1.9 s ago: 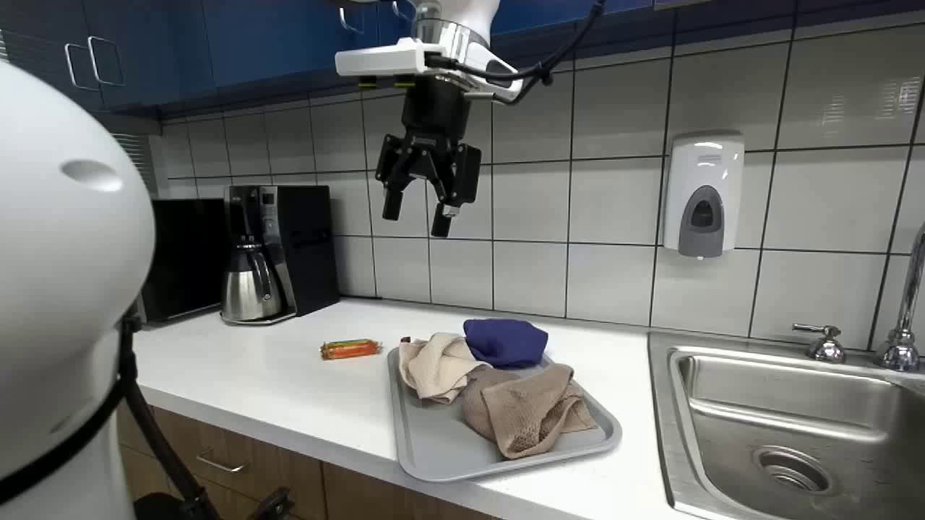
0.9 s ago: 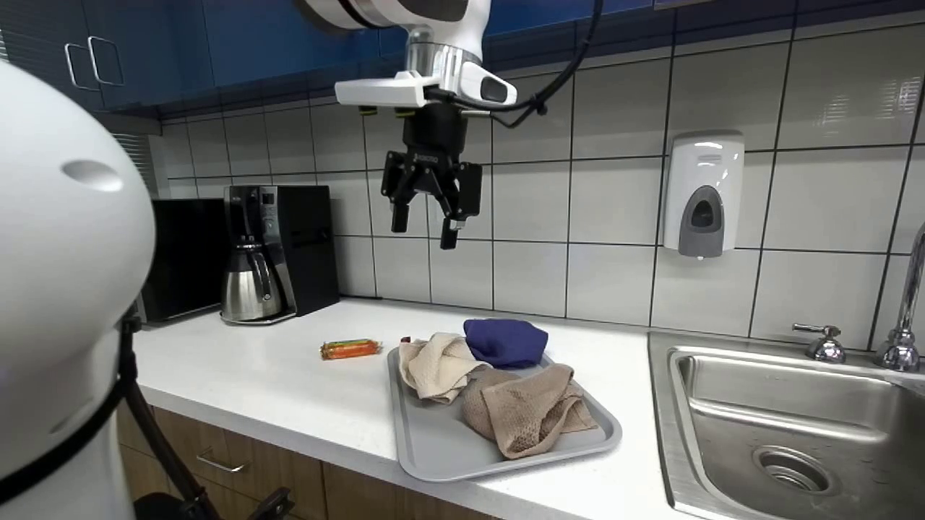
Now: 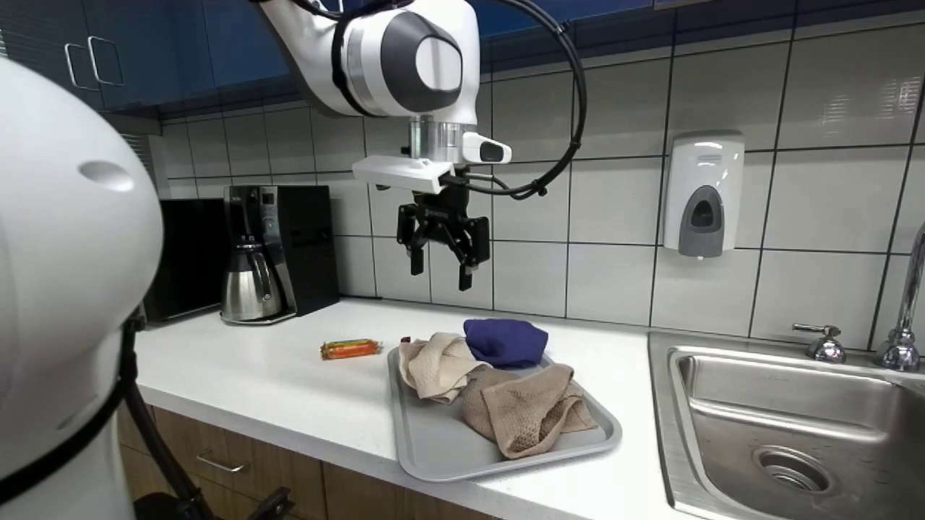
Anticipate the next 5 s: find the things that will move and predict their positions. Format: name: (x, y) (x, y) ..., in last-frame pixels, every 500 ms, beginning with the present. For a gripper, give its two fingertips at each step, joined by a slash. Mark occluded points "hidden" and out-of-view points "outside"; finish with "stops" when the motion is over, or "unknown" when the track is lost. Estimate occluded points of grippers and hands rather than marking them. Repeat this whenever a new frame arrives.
cream cloth: (439, 367) (439, 367) (439, 367) (439, 367) (439, 367) (439, 368) (437, 370) (435, 370) (433, 360) (427, 343) (409, 317)
gripper: (466, 288)/(419, 276) (468, 305)/(422, 293) (469, 322)/(423, 311) (463, 340)/(418, 330) (460, 359)/(414, 349) (461, 371)/(416, 361) (452, 377)/(425, 370) (442, 375)/(439, 374) (443, 364)/(439, 363) (436, 327)/(433, 327) (408, 298)/(404, 298)

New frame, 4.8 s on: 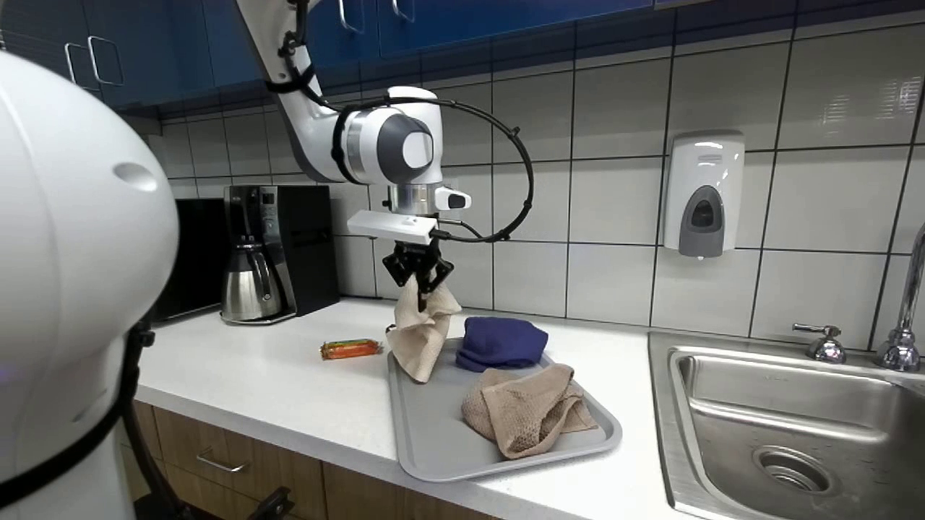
cream cloth: (421, 328) (392, 299) (370, 297) (347, 297) (325, 296) (307, 312) (298, 334) (294, 353) (293, 362) stops
gripper: (421, 309)/(417, 309) (389, 283)/(385, 282) (358, 265)/(354, 265) (338, 271)/(334, 270) (322, 278)/(318, 278) (305, 290)/(301, 290) (299, 309)/(295, 309) (302, 334)/(298, 334) (305, 350)/(301, 350) (312, 357)/(298, 358) (333, 340)/(291, 342)

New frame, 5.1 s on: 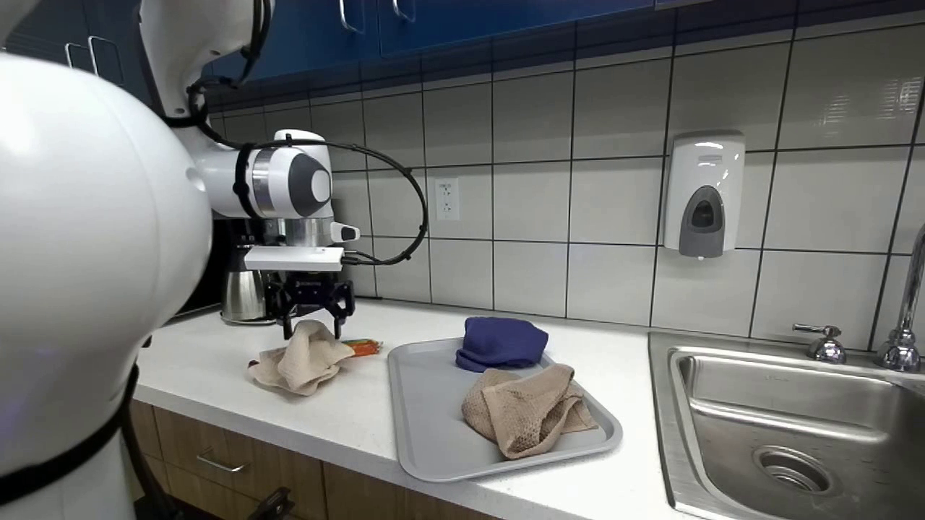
gripper: (336, 337)/(291, 338) (353, 314)/(305, 316) (390, 311)/(344, 310) (423, 311)/(378, 309) (454, 308)/(410, 306) (481, 313)/(437, 310) (500, 320)/(457, 317) (514, 329)/(473, 325) (520, 336)/(480, 332) (523, 342)/(483, 338) (518, 348)/(491, 345)

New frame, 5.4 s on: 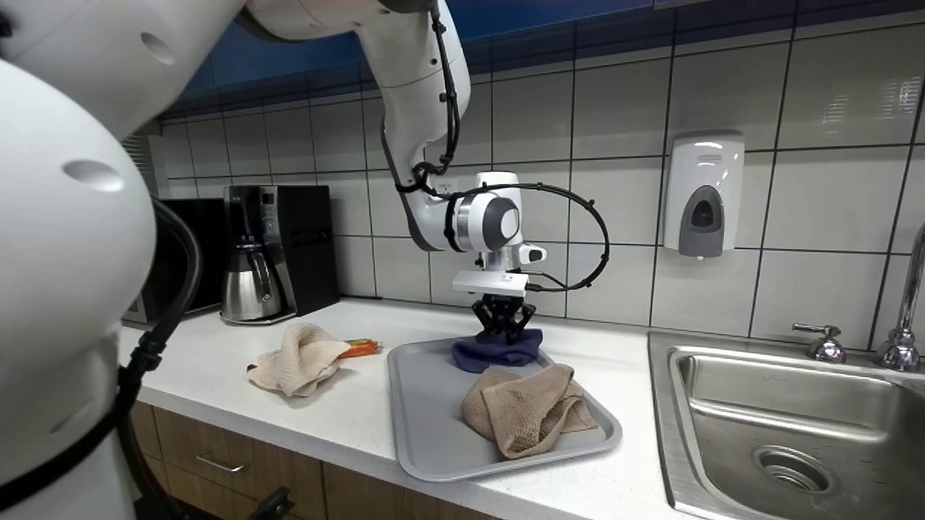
dark blue cloth: (499, 350) (497, 349) (499, 345) (508, 338) (529, 334) (553, 328) (574, 326) (593, 330) (603, 335) (607, 340) (608, 344)
gripper: (510, 348)/(501, 347) (508, 347)/(503, 346) (508, 336)/(504, 336) (518, 323)/(514, 323) (543, 320)/(538, 320) (567, 314)/(562, 314) (589, 312)/(584, 312) (610, 319)/(605, 318) (619, 325)/(614, 324) (620, 332)/(614, 332) (619, 339)/(606, 337)

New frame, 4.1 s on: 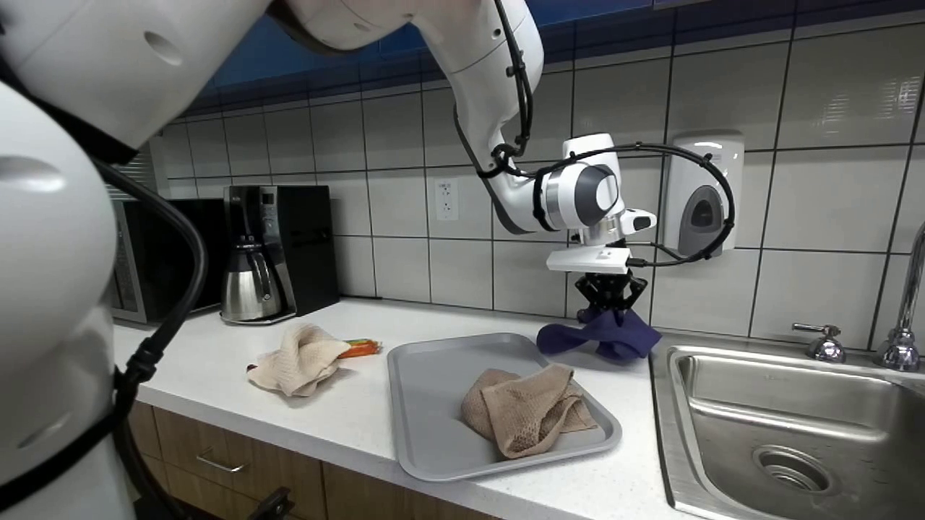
gripper: (620, 326)/(615, 325) (618, 335)/(613, 334) (621, 338)/(602, 336) (626, 326)/(584, 322) (610, 310)/(567, 306) (591, 309)/(548, 305) (573, 314)/(529, 307) (557, 320)/(512, 311) (552, 325)/(505, 314) (552, 338)/(503, 325) (564, 348)/(512, 335)

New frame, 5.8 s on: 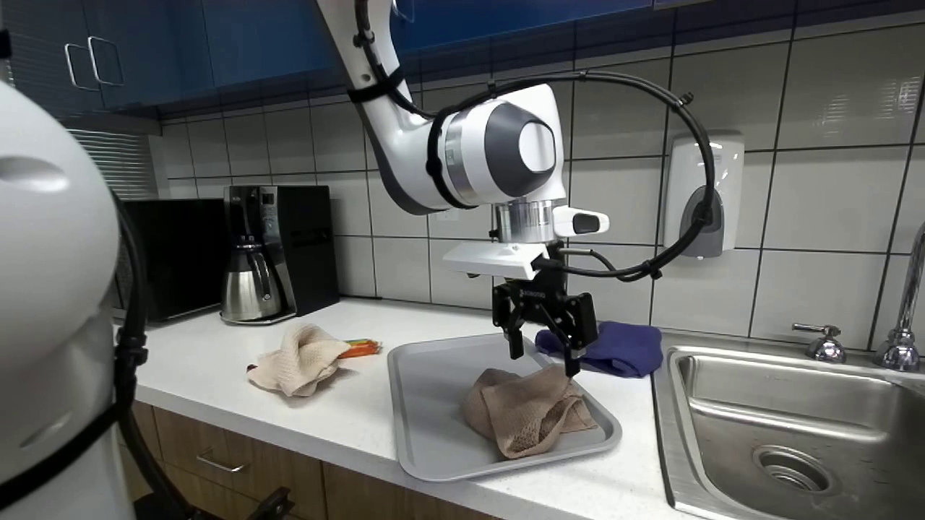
brown cloth: (526, 409) (527, 409) (529, 409) (532, 408) (535, 405) (539, 400) (538, 387) (529, 360) (513, 330) (494, 315) (483, 311)
gripper: (573, 374)/(519, 359) (571, 402)/(517, 384) (574, 428)/(523, 407) (573, 428)/(526, 406) (562, 423)/(531, 407) (551, 415)/(545, 412) (552, 401)/(546, 398) (538, 362)/(533, 360) (518, 323)/(513, 321) (499, 308)/(494, 307) (490, 304)/(484, 303)

